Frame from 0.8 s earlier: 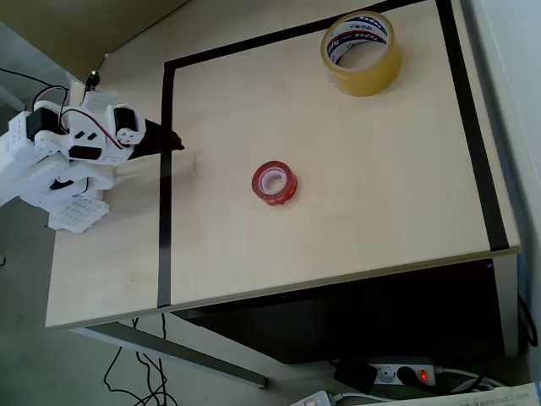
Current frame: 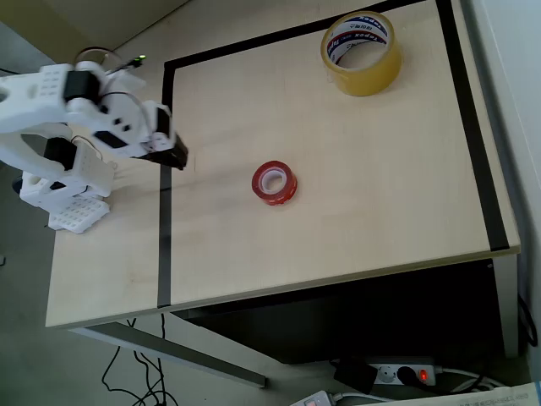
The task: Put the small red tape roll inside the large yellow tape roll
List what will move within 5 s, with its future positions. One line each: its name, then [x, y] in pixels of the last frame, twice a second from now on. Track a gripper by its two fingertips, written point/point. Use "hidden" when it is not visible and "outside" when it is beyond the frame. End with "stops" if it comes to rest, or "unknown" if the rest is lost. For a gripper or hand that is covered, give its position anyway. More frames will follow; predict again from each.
small red tape roll: [275, 183] [275, 183] [275, 183] [275, 183] [275, 183] [271, 184] [262, 179] [251, 141] [239, 47] [276, 19] [305, 14]
gripper: [182, 164]/[183, 164] [203, 152]/[239, 137] [202, 162]/[239, 148] [210, 177]/[248, 167] [218, 184]/[256, 174] [221, 191]/[259, 183] [234, 197]/[246, 194] [236, 195]/[243, 194] [238, 73]/[243, 65] outside [306, 34]/[310, 25]

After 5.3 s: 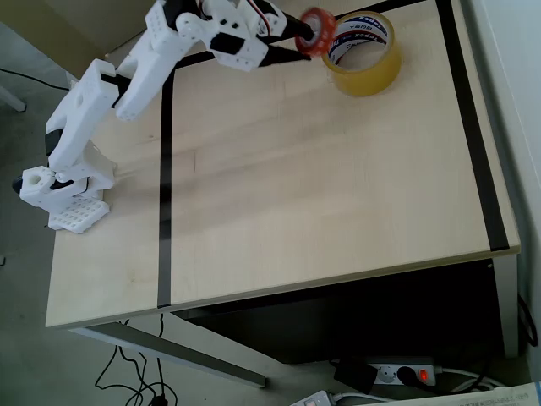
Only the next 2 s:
small red tape roll: [316, 32] [368, 62] stops
gripper: [311, 54]/[316, 44] [305, 70]/[320, 50] [235, 80]/[235, 80] [173, 103]/[173, 103] [185, 156]/[185, 156]

